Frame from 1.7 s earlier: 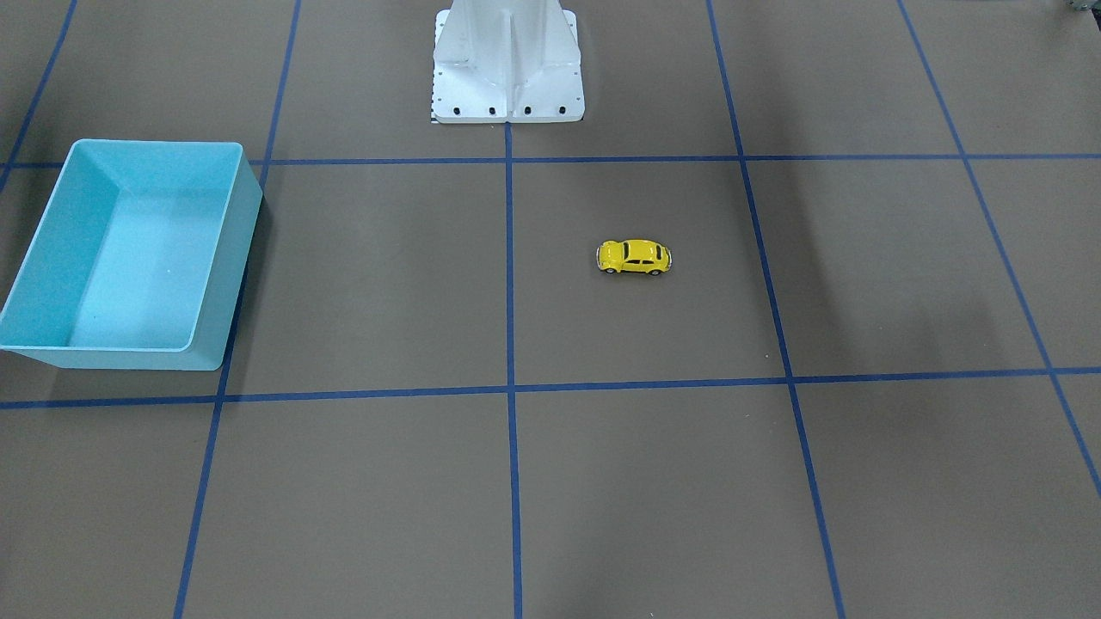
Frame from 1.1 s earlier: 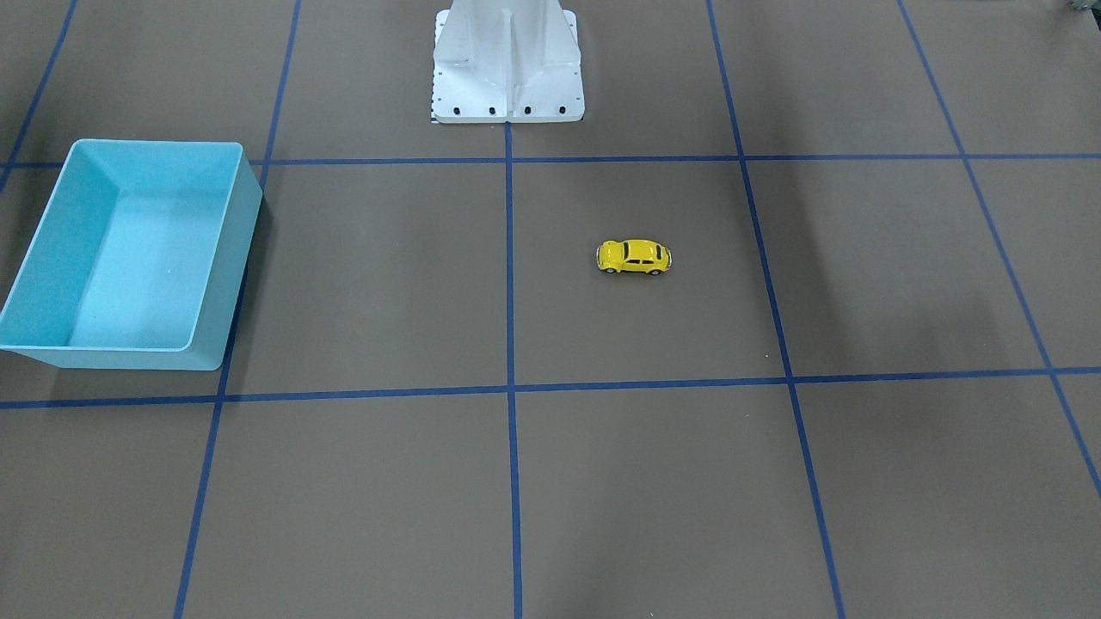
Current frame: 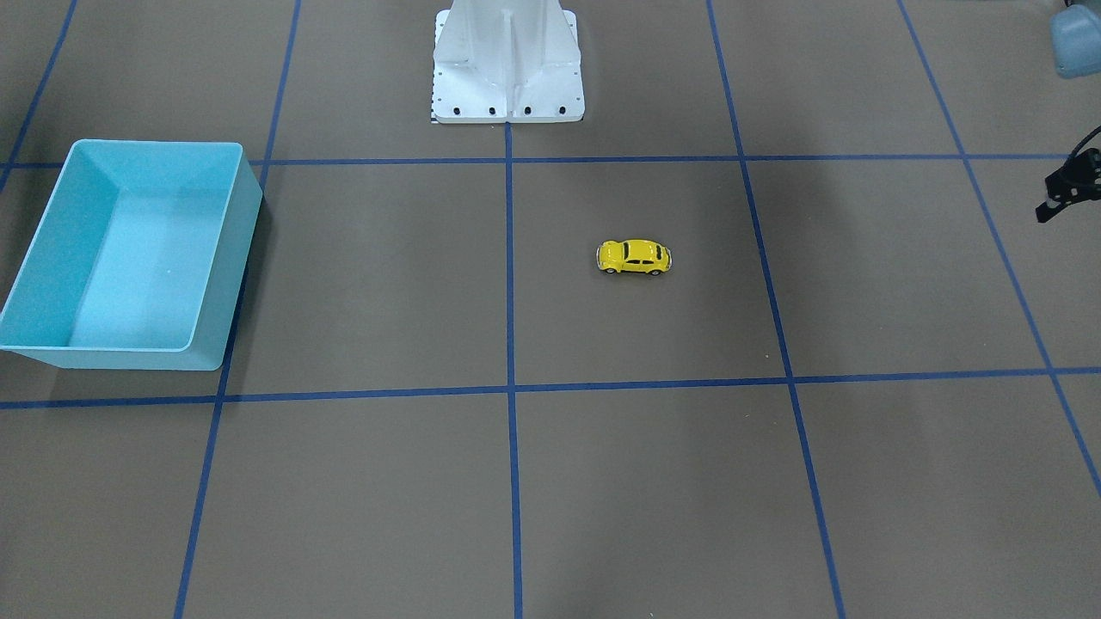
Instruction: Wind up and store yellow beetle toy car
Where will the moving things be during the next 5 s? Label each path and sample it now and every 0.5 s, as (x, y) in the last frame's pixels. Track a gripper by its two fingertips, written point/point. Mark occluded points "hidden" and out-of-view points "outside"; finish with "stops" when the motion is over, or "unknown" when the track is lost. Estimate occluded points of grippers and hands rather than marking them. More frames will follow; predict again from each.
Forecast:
robot's left gripper: outside/(1040, 218) (929, 283)/(866, 253) (781, 266)/(731, 229) (736, 255)/(706, 210) (690, 268)/(679, 219) (650, 264)/(645, 213) (625, 249)/(621, 201) (614, 262)/(613, 214) (614, 270)/(615, 223) (614, 271)/(616, 233) (613, 273)/(615, 240)

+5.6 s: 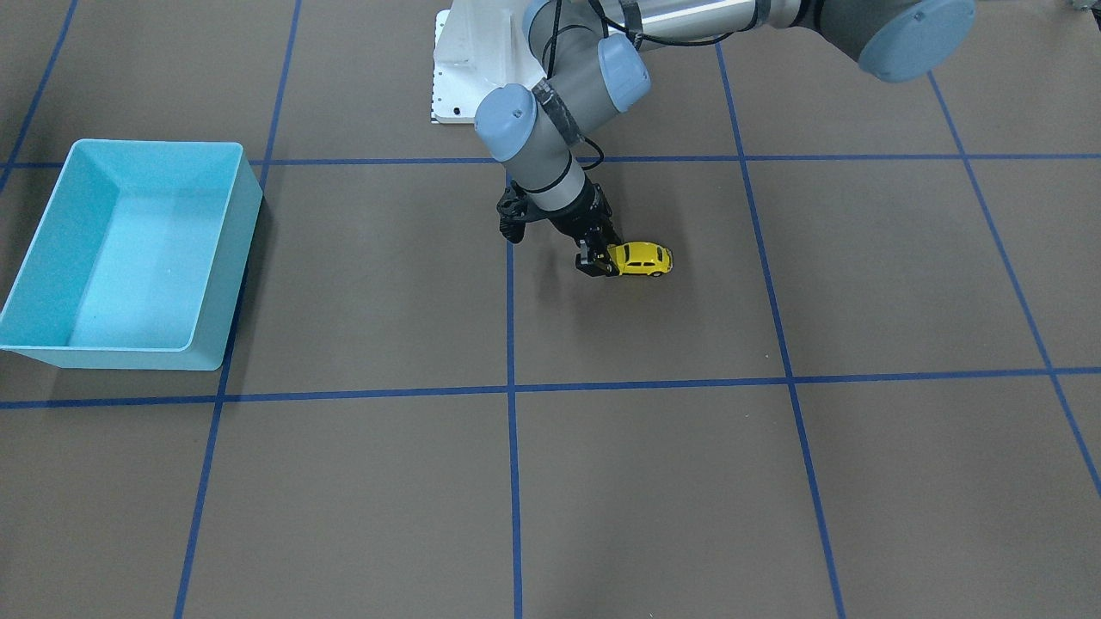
yellow beetle toy car: (636, 258) (655, 269) (674, 281) (694, 290) (721, 289) (739, 287) (757, 285) (760, 295) (763, 305) (767, 309) (772, 311)
robot's left gripper: (614, 275)/(615, 249) (624, 286)/(624, 259) (660, 306)/(658, 277) (676, 305)/(672, 276) (705, 303)/(702, 274) (727, 303)/(726, 274) (742, 300)/(741, 271) (746, 311)/(744, 283) (748, 317)/(747, 289) (747, 323)/(746, 296) (755, 324)/(754, 297)

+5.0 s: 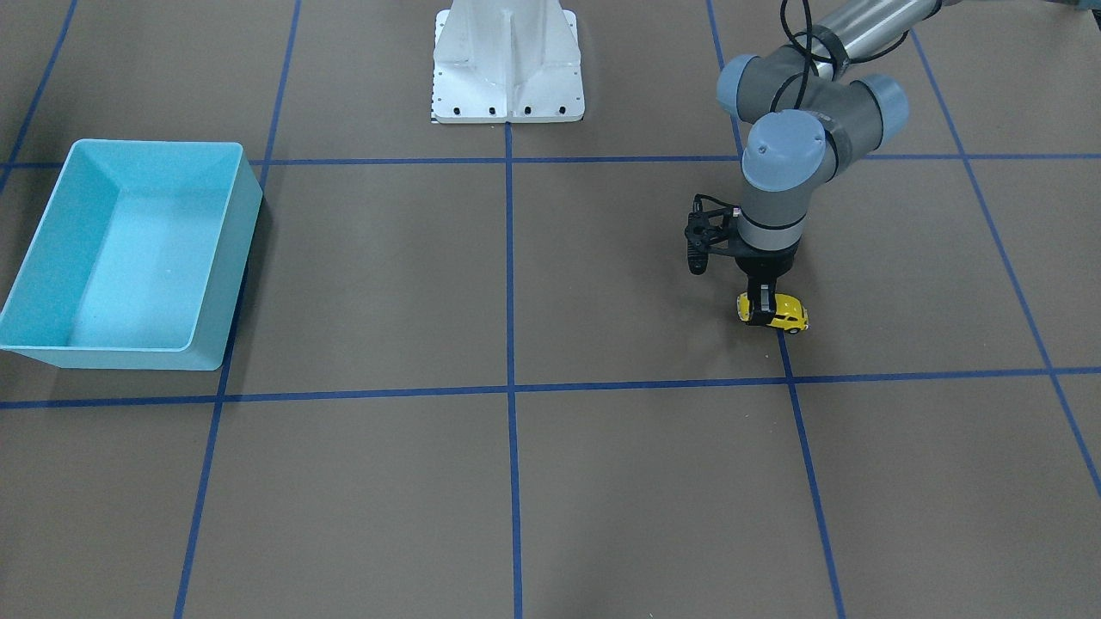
yellow beetle toy car: (772, 311) (781, 307) (790, 304) (794, 301) (797, 299) (805, 297) (814, 295) (824, 294) (833, 293) (828, 292) (806, 290)
robot's left gripper: (755, 324)/(754, 297) (767, 321)/(766, 295) (774, 318)/(773, 292) (773, 314)/(772, 287) (777, 312)/(775, 285) (787, 311)/(785, 283) (796, 310)/(794, 282) (808, 309)/(806, 281) (816, 307)/(814, 280) (825, 308)/(823, 280) (835, 309)/(833, 282)

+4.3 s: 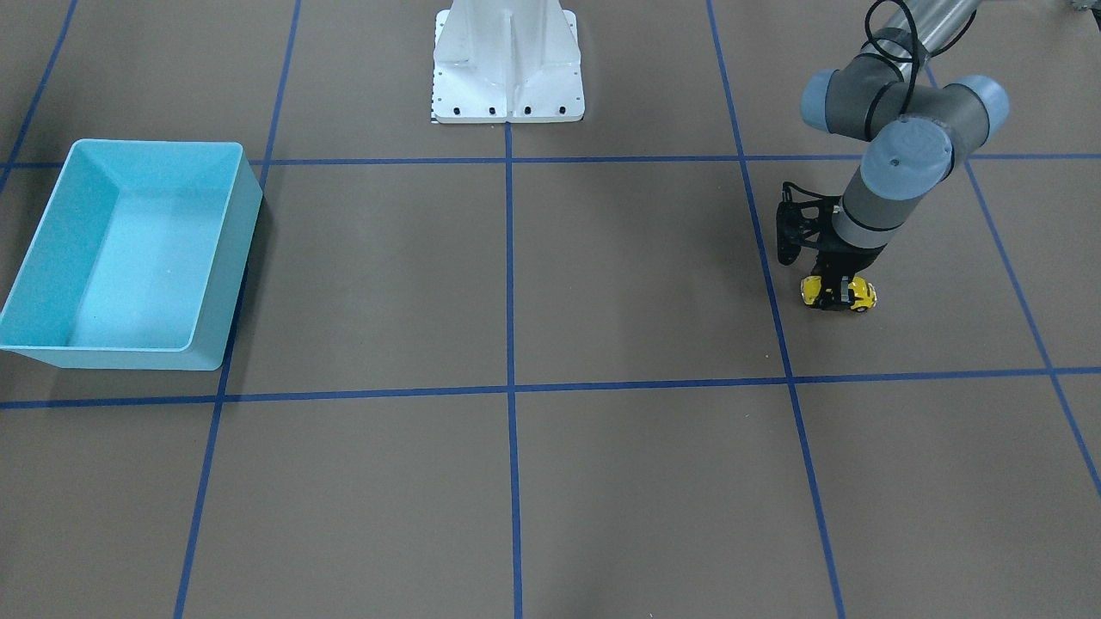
yellow beetle toy car: (838, 292) (815, 290) (793, 289) (750, 285) (582, 272) (413, 259) (292, 249) stops
robot's left gripper: (821, 307)/(819, 279) (831, 309)/(830, 282) (837, 310)/(835, 279) (839, 317)/(836, 268) (840, 318)/(837, 268) (845, 319)/(840, 269) (856, 324)/(849, 273) (934, 332)/(896, 282) (1033, 316)/(970, 281) outside/(1081, 251) outside
robot's right gripper: outside outside outside outside outside outside outside outside outside (51, 197)/outside (223, 148)/(167, 197)

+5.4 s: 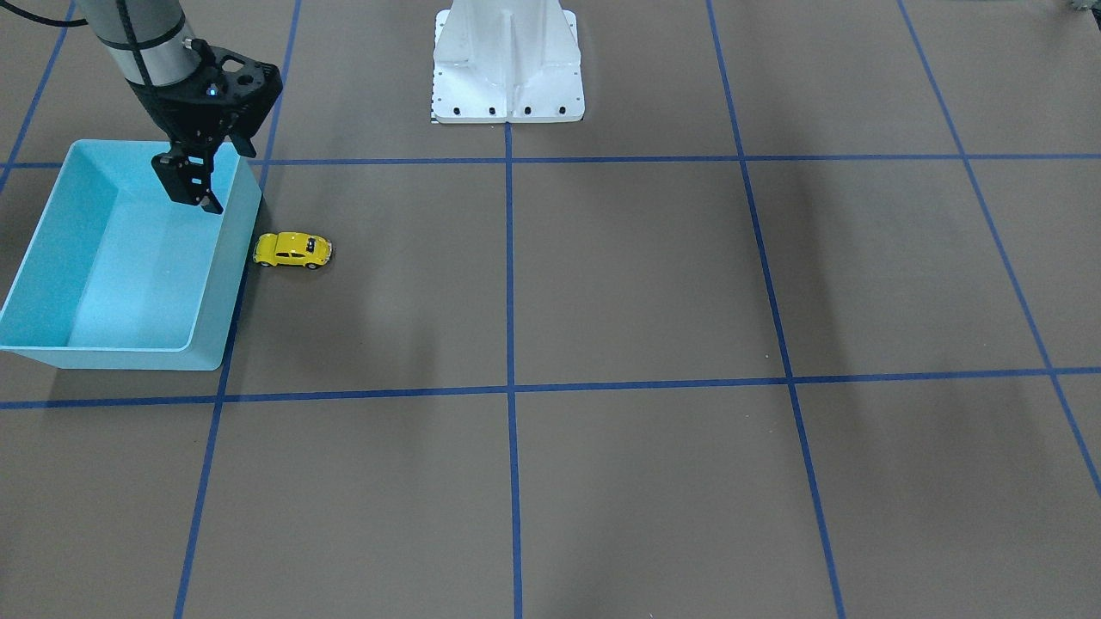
yellow beetle toy car: (292, 249) (292, 249) (292, 249) (293, 249) (294, 247) (295, 244) (281, 238) (228, 224) (175, 210) (137, 223) (119, 241)
robot's right gripper: (249, 163)/(220, 215) (289, 206)/(274, 255) (299, 210)/(287, 257) (303, 219)/(292, 265) (298, 220)/(287, 266) (300, 221)/(291, 266) (305, 232)/(300, 254) (297, 212)/(291, 236) (199, 198)/(198, 224) (122, 210)/(122, 236) (125, 238)/(122, 264)

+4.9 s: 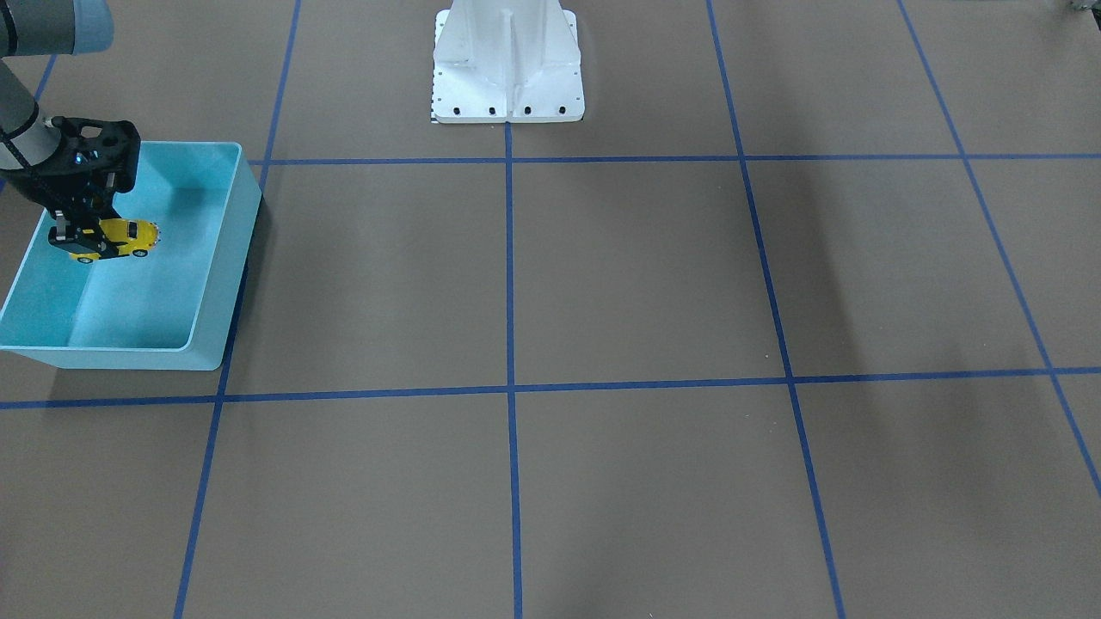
yellow beetle toy car: (114, 239) (133, 247) (148, 251) (161, 256) stops
robot's right gripper: (121, 232)/(118, 258) (146, 241)/(143, 267) (160, 242)/(157, 268) (162, 229)/(157, 276) (125, 222)/(101, 275) outside outside outside outside outside outside

